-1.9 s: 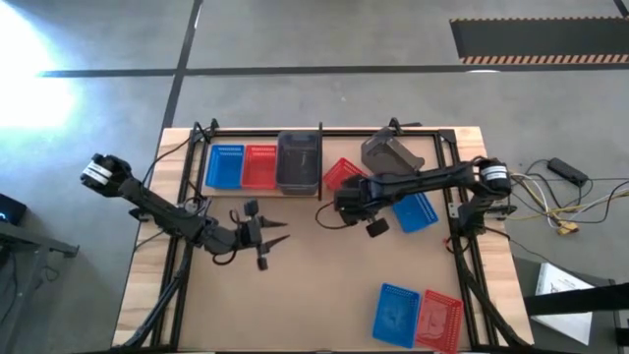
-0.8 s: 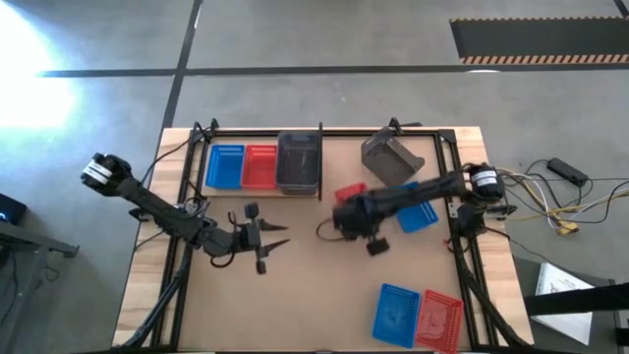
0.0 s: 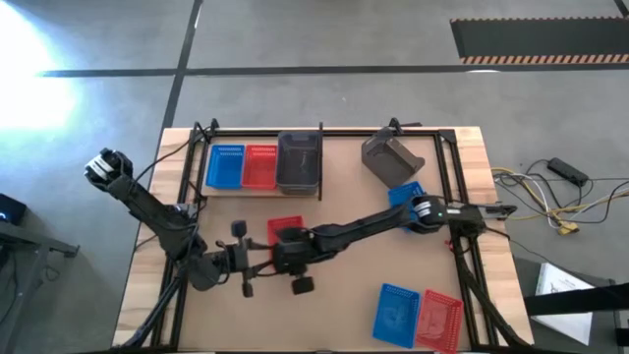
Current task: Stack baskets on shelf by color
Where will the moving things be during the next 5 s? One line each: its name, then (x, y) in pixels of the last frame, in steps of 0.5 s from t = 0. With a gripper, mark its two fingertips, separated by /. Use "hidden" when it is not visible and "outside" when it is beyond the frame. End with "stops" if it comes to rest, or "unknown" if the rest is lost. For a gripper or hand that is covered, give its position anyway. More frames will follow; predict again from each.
red plastic basket: (286, 239) (285, 239) (285, 239) (284, 233) (285, 218) (286, 217) (276, 226) (261, 224) (260, 188) (259, 159) (259, 164)
robot's left gripper: (277, 248)/(278, 258) (273, 254)/(274, 264) (289, 266)/(289, 276) (286, 259)/(285, 271) (287, 251)/(286, 259) (282, 233)/(281, 244) (282, 243)/(282, 244) (251, 227)/(251, 227) (265, 173)/(265, 173) (261, 176)/(261, 176) (262, 178)/(262, 181)
robot's right gripper: (281, 262)/(281, 260) (302, 255)/(300, 247) (342, 249)/(343, 244) (351, 248)/(352, 245) (352, 252)/(352, 249) (351, 253)/(351, 249) (350, 253)/(351, 250) stops

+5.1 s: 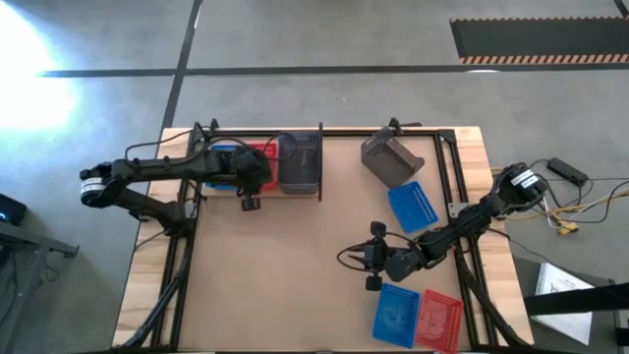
red plastic basket: (439, 322) (439, 322) (439, 322) (439, 322) (439, 322) (439, 315) (425, 265) (346, 237) (291, 249) (273, 242) (272, 242)
robot's left gripper: (261, 177)/(262, 183) (269, 176)/(271, 188) (298, 222)/(298, 236) (297, 232)/(297, 245) (296, 232)/(296, 245) (296, 232)/(296, 245) (296, 232)/(296, 245) (290, 241)/(289, 255) (274, 252)/(273, 266) (264, 262)/(263, 274) (276, 260)/(277, 272)
robot's right gripper: (346, 255)/(347, 252) (346, 255)/(347, 252) (366, 253)/(366, 253) (396, 301)/(396, 301) outside/(447, 352) (439, 350)/(439, 343) (423, 297)/(423, 297) (342, 268)/(342, 268) (295, 271)/(295, 271) (276, 264)/(276, 262) (298, 263)/(298, 254)

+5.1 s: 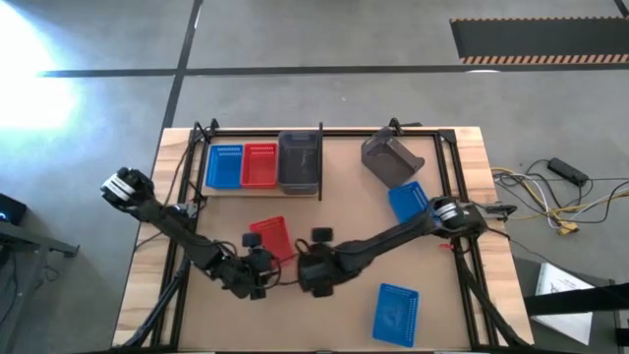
red plastic basket: (272, 242) (271, 240) (258, 184) (252, 152) (256, 157) (258, 160) stops
robot's left gripper: (278, 259)/(279, 271) (278, 262)/(278, 263) (259, 213)/(259, 213) (261, 172)/(261, 172) (260, 179)/(260, 179) (263, 185)/(263, 185) (262, 175)/(262, 177) (260, 171)/(260, 179) (287, 227)/(285, 236) (317, 287)/(315, 296) (326, 322)/(324, 331)
robot's right gripper: (309, 259)/(309, 251) (357, 252)/(358, 249) (361, 249)/(363, 246) (361, 248)/(362, 245) (360, 248)/(362, 245) (359, 248)/(361, 245) (359, 248)/(361, 245) (363, 256)/(364, 253) (385, 308)/(385, 305) (390, 348)/(388, 334) (395, 349)/(395, 338)

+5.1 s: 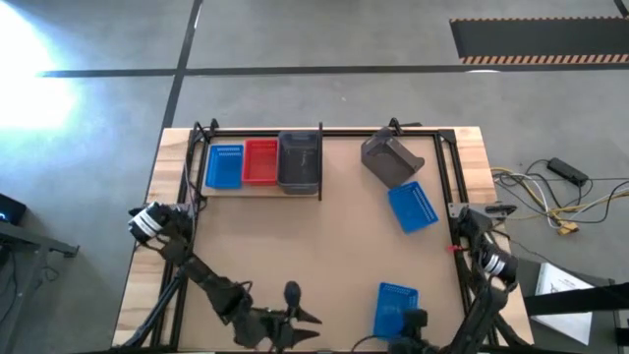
blue plastic basket: (396, 314) (331, 288) (294, 270) (274, 255) (267, 250) (267, 250) (265, 245) (253, 223) (242, 200) (232, 183) (224, 170)
robot's left gripper: (321, 324)/(320, 334) (284, 321)/(286, 331) (258, 314)/(262, 325) (254, 313)/(258, 324) (256, 307)/(260, 318) (289, 280)/(290, 289) (269, 265)/(271, 276) (268, 270)/(268, 271) (241, 237)/(241, 237) (219, 187)/(219, 187) (218, 183)/(218, 183)
robot's right gripper: (396, 343)/(397, 334) (348, 313)/(348, 313) (273, 279)/(273, 279) (264, 269)/(264, 265) (303, 285)/(303, 278) (349, 310)/(351, 305) stops

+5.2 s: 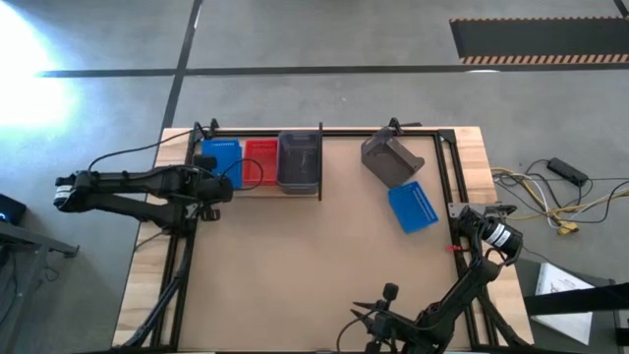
robot's left gripper: (220, 185)/(220, 185) (222, 184)/(222, 185) (220, 176)/(221, 183) (222, 171)/(224, 180) (228, 200)/(230, 204) (225, 192)/(225, 192) (220, 188)/(220, 188) (252, 210)/(252, 210) (297, 295)/(297, 295) (312, 312)/(312, 312) (311, 311)/(311, 312)
robot's right gripper: (351, 309)/(353, 304) (351, 310)/(352, 305) (351, 310)/(352, 305) (351, 310)/(352, 305) (351, 310)/(352, 305) (351, 310)/(352, 305) (351, 311)/(352, 306) (386, 281)/(389, 277) (390, 207)/(393, 202) (388, 179)/(395, 172) (389, 182)/(392, 179)

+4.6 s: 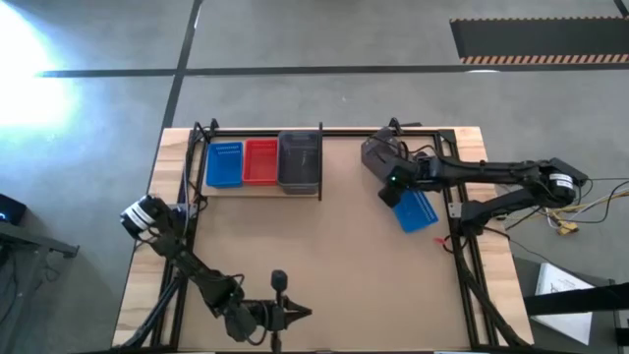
translucent gray basket: (392, 157) (402, 160) (373, 176) (359, 241) (319, 238) (301, 236) stops
robot's left gripper: (311, 312)/(311, 312) (311, 311)/(311, 312) (310, 313)/(310, 314) (302, 336)/(302, 336) (298, 339)/(298, 339) (294, 343)/(294, 344) (301, 334)/(301, 334) (316, 274)/(318, 283) (318, 249)/(325, 265) (317, 261)/(320, 270) (303, 295)/(303, 296)
robot's right gripper: (388, 180)/(394, 173) (388, 181)/(389, 180) (369, 190)/(369, 190) (365, 282)/(365, 282) (311, 273)/(311, 273) (303, 271)/(306, 261) (358, 320)/(361, 310) (359, 323)/(362, 316) stops

